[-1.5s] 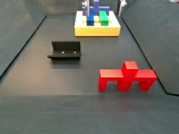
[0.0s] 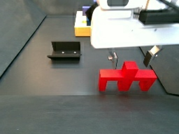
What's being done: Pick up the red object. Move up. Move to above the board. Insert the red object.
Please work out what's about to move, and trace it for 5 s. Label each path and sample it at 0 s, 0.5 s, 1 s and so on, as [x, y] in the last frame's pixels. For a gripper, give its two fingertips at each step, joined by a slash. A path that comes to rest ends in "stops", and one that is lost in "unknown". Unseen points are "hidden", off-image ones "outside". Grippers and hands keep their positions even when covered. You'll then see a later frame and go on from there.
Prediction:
red three-legged block: [128, 77] [129, 77] [130, 76] [130, 76] [130, 73] [131, 67] [145, 38] [157, 6] [123, 1] hidden hidden
gripper: [114, 66]/[144, 64] [116, 72]/[145, 70] [125, 71]/[138, 70] [122, 70]/[135, 69] [124, 68]/[137, 67] [123, 65]/[136, 64] [134, 35]/[151, 34] outside outside outside outside

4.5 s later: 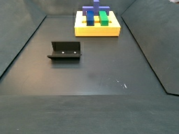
red three-legged block: hidden hidden hidden hidden [93, 0] [95, 1] [96, 4] [97, 7] [98, 7] [98, 11] [98, 13]
gripper: outside outside outside outside outside outside outside [92, 0]/[100, 0] [94, 1]/[102, 1] [94, 7]/[101, 7] [94, 9]/[101, 9]

